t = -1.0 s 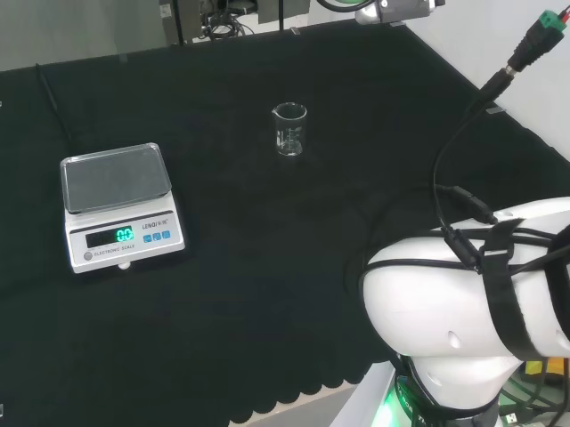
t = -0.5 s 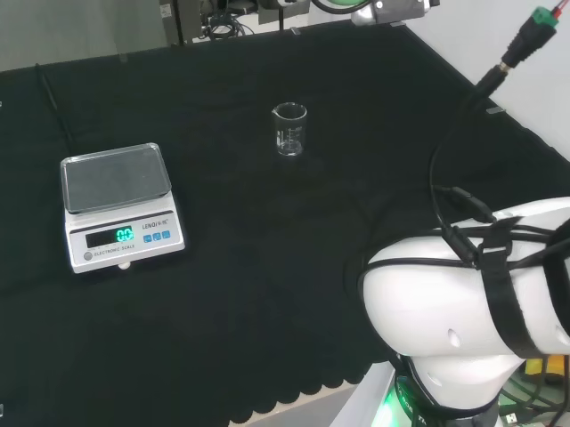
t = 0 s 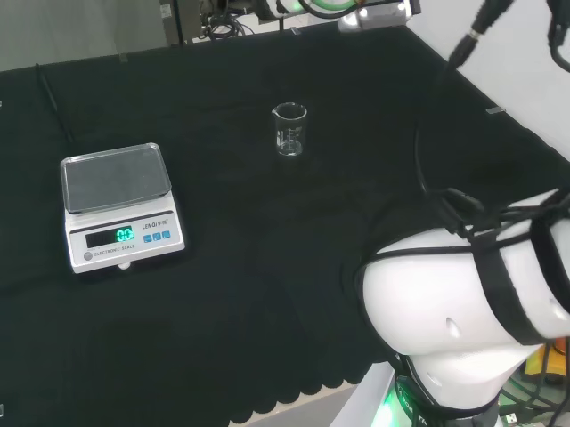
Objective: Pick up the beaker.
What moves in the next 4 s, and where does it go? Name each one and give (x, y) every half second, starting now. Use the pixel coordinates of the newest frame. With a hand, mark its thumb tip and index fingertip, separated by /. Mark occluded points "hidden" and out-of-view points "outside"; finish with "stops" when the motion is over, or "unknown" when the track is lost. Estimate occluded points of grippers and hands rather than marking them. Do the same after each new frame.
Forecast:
white robot hand: (256, 11)/(315, 0) (251, 34)/(301, 12) (250, 65)/(297, 43) (260, 84)/(305, 64) (269, 104)/(314, 84) (268, 115)/(314, 95) (265, 120)/(309, 102) (271, 134)/(308, 115) (274, 142)/(307, 123)

